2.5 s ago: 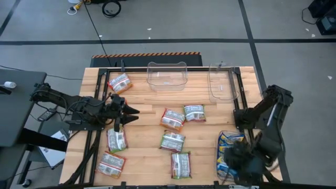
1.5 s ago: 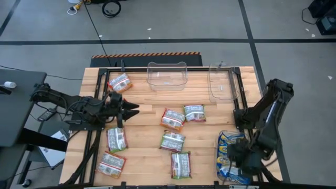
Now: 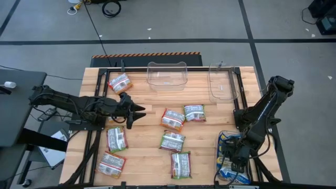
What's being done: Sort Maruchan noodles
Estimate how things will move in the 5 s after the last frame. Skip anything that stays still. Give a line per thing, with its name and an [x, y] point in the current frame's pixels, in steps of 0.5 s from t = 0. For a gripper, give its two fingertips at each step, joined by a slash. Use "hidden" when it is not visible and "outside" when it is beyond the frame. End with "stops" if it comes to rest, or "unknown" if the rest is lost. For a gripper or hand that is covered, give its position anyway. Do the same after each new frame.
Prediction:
robot's left gripper: [145, 109]/[146, 114] [145, 111]/[146, 116] [145, 110]/[146, 115] [145, 110]/[146, 114] [138, 111]/[138, 115] [133, 105]/[132, 108] stops
robot's right gripper: [232, 162]/[231, 161] [229, 162]/[229, 156] [229, 163]/[229, 163] [231, 158]/[231, 158] [216, 152]/[216, 148] [198, 139]/[198, 137] [190, 116]/[191, 115] [188, 107]/[188, 106] [188, 105]/[188, 105] [185, 109]/[186, 108] [192, 121]/[193, 115]

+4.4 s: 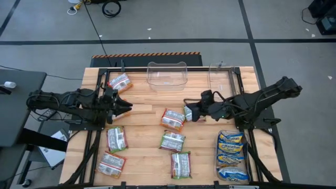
green noodle packet: [195, 113] [195, 113] [195, 113] [193, 109] [191, 98] [190, 111] [199, 135] [194, 131] [189, 126] [186, 122] [186, 120]
orange noodle packet: [173, 120] [173, 120] [173, 120] [173, 120] [173, 120] [173, 120] [172, 119] [166, 118] [160, 116] [157, 115] [156, 115]
robot's left gripper: [133, 105]/[132, 108] [133, 105]/[132, 108] [133, 103]/[133, 106] [142, 91]/[143, 95] [155, 93]/[156, 97] [148, 104]/[147, 108] [143, 114]/[143, 119] [133, 115]/[133, 119] [129, 124]/[128, 128] [130, 121]/[129, 125] [131, 120]/[130, 125]
robot's right gripper: [186, 105]/[187, 105] [190, 122]/[191, 118] [194, 121]/[194, 116] [190, 113]/[190, 113] [195, 96]/[195, 96] [189, 111]/[189, 111] [197, 130]/[198, 124] [196, 128]/[203, 128] [178, 130]/[182, 126] [182, 131]/[185, 125] [182, 128]/[184, 122]

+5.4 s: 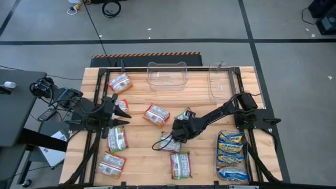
green noodle packet: [185, 118] [197, 107] hidden [223, 94] [212, 97] [211, 97] [210, 98] [209, 98] [209, 99] [208, 101] [207, 102]
clear plastic bin: [223, 83] [223, 83] [223, 83] [220, 84] [214, 88] [214, 88] [214, 89] [214, 89] [213, 89] [212, 90] [211, 91]
robot's left gripper: [131, 117]/[131, 122] [126, 115]/[125, 120] [138, 119]/[136, 124] [155, 107]/[155, 112] [157, 105]/[157, 110] [157, 103]/[157, 108] [151, 106]/[151, 111] [149, 110]/[149, 115] [143, 105]/[143, 110] [141, 105]/[141, 110] [146, 103]/[146, 108]
robot's right gripper: [182, 124]/[183, 124] [191, 108]/[191, 108] [222, 89]/[222, 89] [214, 96]/[214, 96] [208, 96]/[208, 96] [210, 98]/[210, 98] [216, 91]/[216, 88] [211, 99]/[213, 93] [207, 102]/[207, 98] [207, 101]/[207, 100] [205, 102]/[204, 101]

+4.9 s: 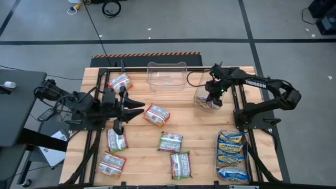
green noodle packet: [171, 142] [171, 142] [171, 142] [168, 137] [165, 128] [165, 128] [164, 125] [181, 113] [198, 100] [208, 93] [208, 94]
orange noodle packet: [156, 115] [156, 115] [156, 115] [155, 113] [154, 109] stops
robot's left gripper: [145, 104]/[145, 109] [150, 101]/[150, 106] [148, 116]/[148, 121] [137, 138]/[136, 143] [125, 153]/[123, 157] [120, 157]/[118, 162] [122, 154]/[120, 159] [137, 132]/[136, 136] [147, 107]/[148, 111] [150, 94]/[151, 97] [149, 88]/[150, 92]
robot's right gripper: [205, 102]/[205, 102] [206, 98]/[206, 93] [190, 111]/[190, 105] [173, 148]/[174, 142] [170, 133]/[171, 127] [171, 136]/[169, 131] [168, 130]/[168, 129] [188, 97]/[188, 97] [212, 87]/[212, 87] [207, 94]/[207, 94] [207, 91]/[208, 89]

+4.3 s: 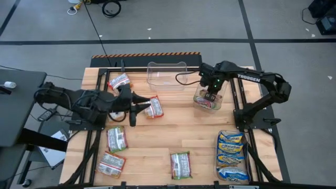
green noodle packet: [181, 165] [181, 165] [181, 165] [181, 165] [182, 164] [176, 116] [176, 114] [179, 119] [184, 133] [184, 132] [182, 128]
robot's left gripper: [150, 100]/[151, 104] [148, 83]/[149, 87] [147, 104]/[147, 108] [138, 129]/[136, 133] [127, 143]/[125, 148] [124, 145]/[122, 150] [128, 135]/[127, 140] stops
robot's right gripper: [210, 94]/[210, 94] [207, 94]/[207, 93] [200, 93]/[201, 90] [185, 149]/[186, 147] [187, 165]/[189, 163] [181, 133]/[182, 130] [172, 119]/[173, 117] [178, 132]/[179, 130] [188, 157]/[186, 151] [188, 144]/[186, 137] [187, 134]/[186, 131]

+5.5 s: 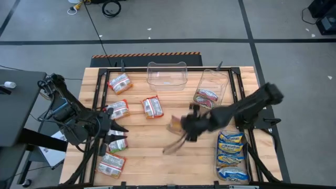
green noodle packet: [178, 126] [190, 92] [174, 112] [181, 124] [187, 136] [178, 125] [174, 120] [174, 118] [176, 116] [182, 110] [196, 94]
robot's left gripper: [129, 131]/[128, 136] [133, 110]/[134, 114] [140, 93]/[142, 96] [142, 93]/[144, 96] [137, 107]/[136, 111] [126, 133]/[124, 138] [123, 138]/[121, 143] [122, 139]/[120, 144] [123, 137]/[121, 143] [125, 130]/[124, 135] [127, 123]/[126, 129]
robot's right gripper: [183, 122]/[183, 122] [190, 92]/[190, 92] [172, 116]/[172, 116] [195, 137]/[193, 135] [186, 132]/[189, 128] [187, 128]/[189, 124] [168, 131]/[168, 126] [169, 134]/[170, 126] [170, 128]/[171, 124] [171, 121]/[171, 121] [192, 95]/[192, 95]

